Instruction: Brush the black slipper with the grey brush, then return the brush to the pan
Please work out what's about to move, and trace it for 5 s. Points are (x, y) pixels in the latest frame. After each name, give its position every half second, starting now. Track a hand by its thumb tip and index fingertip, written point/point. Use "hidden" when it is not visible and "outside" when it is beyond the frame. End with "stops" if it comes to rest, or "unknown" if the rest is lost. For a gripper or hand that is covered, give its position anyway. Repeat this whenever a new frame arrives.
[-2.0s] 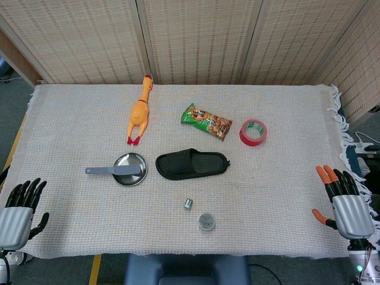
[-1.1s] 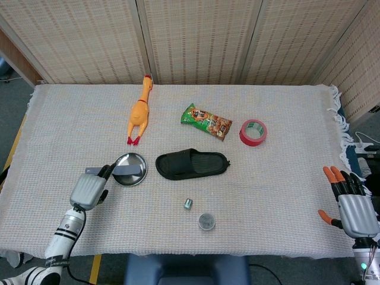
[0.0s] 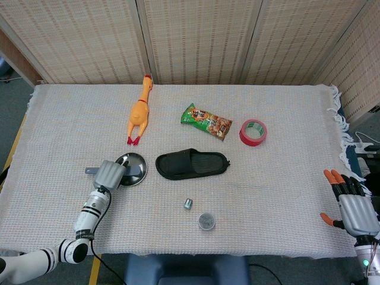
grey brush: (114, 170) (114, 170) (116, 169) (123, 165) (132, 160) (142, 159) (158, 162) (167, 162) (166, 165) (163, 165) (162, 164)
left robot hand: (122, 177)/(128, 162) (123, 176)/(128, 160) (124, 175)/(129, 159) (132, 171)/(136, 155) (141, 166)/(146, 149) (151, 165)/(156, 149) (166, 168)/(171, 153) (172, 168)/(179, 155) (169, 171)/(177, 157) (165, 172)/(173, 158) (164, 171)/(173, 157)
right robot hand: (321, 214)/(325, 170) (322, 214)/(326, 171) (322, 211)/(326, 168) (296, 195)/(292, 160) (252, 176)/(237, 154) (232, 177)/(216, 159) (230, 177)/(213, 161) (229, 177)/(212, 161) (232, 177)/(215, 160) (233, 177)/(216, 160) (237, 177)/(218, 160)

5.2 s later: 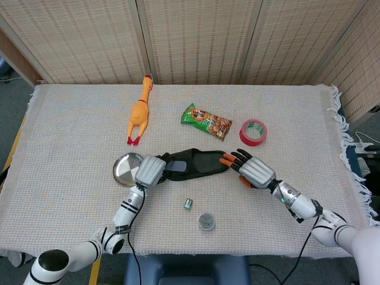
grey brush: (162, 164) (163, 162) (159, 162) (167, 163) (159, 160) (138, 163) (117, 166) (117, 163) (121, 161) (123, 160) (123, 160)
black slipper: (193, 164) (195, 164) (195, 164) (204, 163) stops
left robot hand: (164, 171)/(173, 157) (166, 169)/(174, 156) (163, 169)/(170, 157) (174, 170)/(180, 158) (168, 169)/(173, 156) (149, 171)/(153, 158) (130, 173)/(133, 160) (132, 171)/(135, 157) (134, 170)/(137, 154) (111, 177)/(115, 151) (33, 207)/(31, 175)
right robot hand: (240, 177)/(220, 160) (252, 173)/(233, 154) (251, 173)/(232, 154) (252, 173)/(234, 153) (254, 172)/(235, 151) (254, 169)/(236, 148) (255, 166)/(237, 143) (259, 164)/(242, 140) (261, 163)/(243, 139) (291, 170)/(281, 138) (349, 201)/(357, 163)

